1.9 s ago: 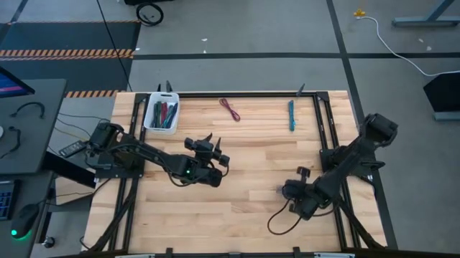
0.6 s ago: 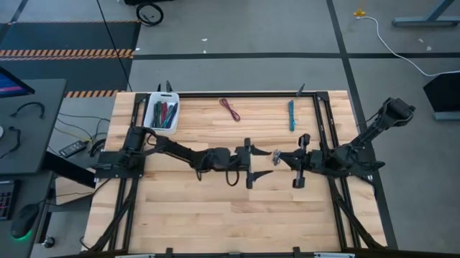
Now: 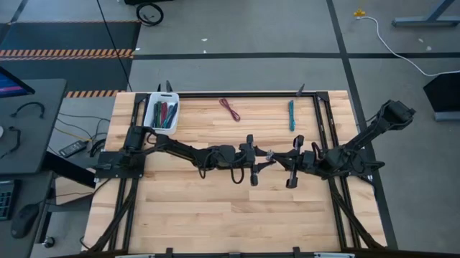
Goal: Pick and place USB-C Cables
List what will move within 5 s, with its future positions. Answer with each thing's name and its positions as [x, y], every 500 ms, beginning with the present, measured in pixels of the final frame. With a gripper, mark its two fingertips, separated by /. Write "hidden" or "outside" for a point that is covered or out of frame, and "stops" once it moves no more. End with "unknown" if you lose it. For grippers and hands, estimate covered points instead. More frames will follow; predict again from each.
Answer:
gray coiled cable: [270, 156] [251, 139] [225, 128] [195, 121] [165, 115] stops
teal coiled cable: [291, 115] [291, 115] [291, 115] [291, 115] [291, 115] [291, 115] [291, 115] [291, 115] [291, 115] [293, 116] [259, 127]
robot's left gripper: [275, 155]/[276, 162] [257, 148]/[257, 149] [201, 101]/[202, 102] [168, 99]/[169, 99] [165, 113]/[167, 113] [157, 114]/[163, 117] [172, 102]/[179, 106] [226, 106]/[232, 110] [234, 119]/[240, 124] [235, 121]/[240, 126] [230, 126]/[234, 130]
robot's right gripper: [271, 155]/[271, 155] [272, 158]/[274, 152] [267, 159]/[268, 153] [263, 155]/[265, 149] [263, 154]/[265, 149] [262, 153]/[264, 148] [264, 142]/[266, 137] [274, 123]/[277, 118] [288, 117]/[298, 112] [289, 119]/[291, 118] [262, 130]/[263, 130]

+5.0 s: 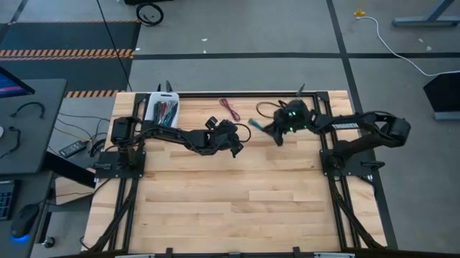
teal coiled cable: [259, 127] [264, 130] [261, 132] [253, 133] [232, 120] [164, 115] [161, 115] stops
robot's left gripper: [230, 126]/[234, 130] [248, 134]/[249, 140] [262, 127]/[263, 140] [263, 134]/[263, 137] [238, 117]/[239, 118] [171, 100]/[173, 101] [158, 105]/[160, 105] [152, 105]/[160, 107] [188, 97]/[195, 102] [218, 130]/[224, 135] [213, 134]/[219, 139]
robot's right gripper: [262, 130]/[263, 130] [269, 131]/[269, 131] [259, 136]/[259, 135] [257, 138]/[257, 135] [259, 136]/[260, 130] [259, 136]/[260, 130] [259, 136]/[260, 130] [259, 136]/[260, 130] [257, 141]/[259, 135] [247, 122]/[249, 115] [231, 117]/[234, 108]

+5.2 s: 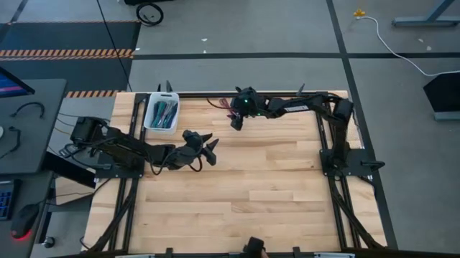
red coiled cable: [229, 110] [230, 110] [232, 114] [236, 133] [245, 148] [236, 151] [228, 149] [226, 150] [201, 126] [177, 102] [157, 83]
robot's left gripper: [213, 134]/[219, 139] [213, 134]/[218, 139] [213, 134]/[218, 139] [208, 137]/[214, 141] [209, 138]/[215, 143] [222, 148]/[226, 155] [227, 145]/[229, 155] [230, 143]/[232, 150] [224, 143]/[224, 144] [195, 110]/[196, 110] [152, 73]/[153, 73]
robot's right gripper: [228, 117]/[232, 107] [231, 116]/[237, 108] [241, 122]/[242, 120] [249, 140]/[249, 139] [253, 154]/[253, 153] [241, 157]/[241, 156] [233, 154]/[232, 153] [230, 156]/[230, 154] [237, 146]/[238, 140] [246, 149]/[247, 142] [245, 151]/[246, 144]

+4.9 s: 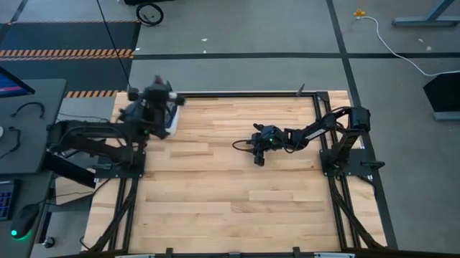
red coiled cable: [157, 83] [155, 80] hidden hidden [166, 115] [168, 115] [170, 115] hidden hidden hidden hidden
robot's left gripper: [161, 78]/[162, 78] [154, 73]/[155, 73] [166, 75]/[167, 76] [161, 99]/[162, 99] [168, 108]/[170, 108] [167, 112]/[172, 112] [164, 100]/[173, 103] [187, 108]/[193, 112] stops
robot's right gripper: [245, 151]/[246, 144] [244, 151]/[245, 144] [244, 151]/[245, 144] [244, 151]/[244, 144] [244, 151]/[244, 144] [244, 151]/[244, 144] [248, 152]/[249, 145] [262, 143]/[262, 139] [277, 131]/[277, 131] [287, 131]/[287, 131] [285, 145]/[285, 145]

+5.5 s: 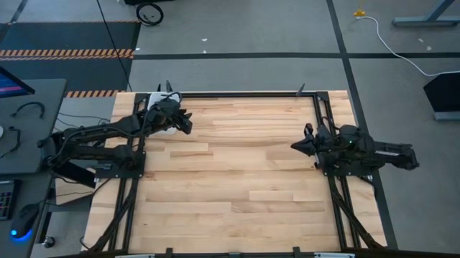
robot's left gripper: [187, 110]/[192, 114] [186, 110]/[191, 113] [186, 109]/[191, 112] [185, 107]/[190, 110] [187, 121]/[187, 121] [187, 139]/[187, 139] [178, 140]/[178, 140] stops
robot's right gripper: [291, 146]/[291, 146] [288, 154]/[288, 154] [287, 140]/[287, 140] [286, 138]/[286, 137] stops

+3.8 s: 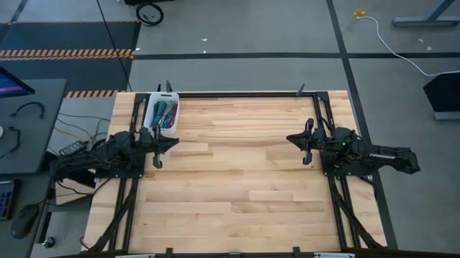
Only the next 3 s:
robot's left gripper: [179, 140]/[179, 141] [178, 140]/[179, 141] [178, 140]/[179, 141] [178, 140]/[179, 141] [178, 140]/[179, 141] [179, 150]/[178, 151] [179, 149]/[178, 151]

